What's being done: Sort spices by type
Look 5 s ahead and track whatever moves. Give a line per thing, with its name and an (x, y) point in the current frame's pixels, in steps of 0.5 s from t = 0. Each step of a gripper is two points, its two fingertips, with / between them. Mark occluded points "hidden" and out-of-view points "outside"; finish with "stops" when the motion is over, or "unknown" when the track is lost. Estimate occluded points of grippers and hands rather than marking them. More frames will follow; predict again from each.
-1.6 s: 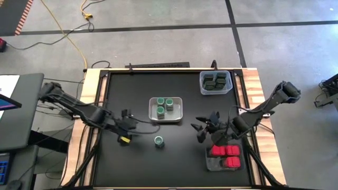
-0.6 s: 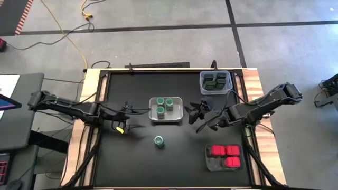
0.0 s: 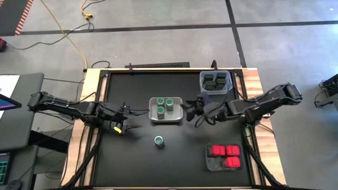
robot's right gripper: (181, 104)/(186, 101) (156, 125)/(156, 114) (148, 130)/(149, 120) (150, 134)/(151, 119) (149, 132)/(152, 116) (155, 145)/(151, 131) (162, 148)/(154, 136) (164, 147)/(157, 137) (162, 147)/(156, 139) (162, 144)/(158, 137) (173, 129)/(171, 120)

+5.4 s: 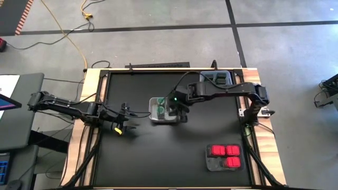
robot's right gripper: (173, 114)/(173, 106) (170, 113)/(171, 106) (170, 118)/(170, 111) (169, 115)/(170, 108) (169, 115)/(169, 107) (169, 115)/(170, 107) (169, 115)/(169, 107) (169, 115)/(169, 107) (169, 115)/(170, 106) (168, 114)/(169, 103) (180, 109)/(181, 97)

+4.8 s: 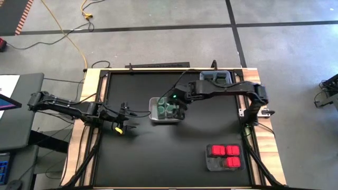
robot's left gripper: (138, 117)/(136, 127) (138, 115)/(137, 126) (135, 109)/(133, 121) (132, 108)/(130, 119) (132, 108)/(130, 119) (131, 109)/(130, 120) stops
robot's right gripper: (171, 111)/(172, 99) (188, 114)/(190, 103) (193, 124)/(194, 114) (201, 123)/(200, 113) (206, 120)/(204, 109) (211, 120)/(209, 110) (212, 121)/(210, 110) (211, 121)/(209, 111) (209, 123)/(208, 112) stops

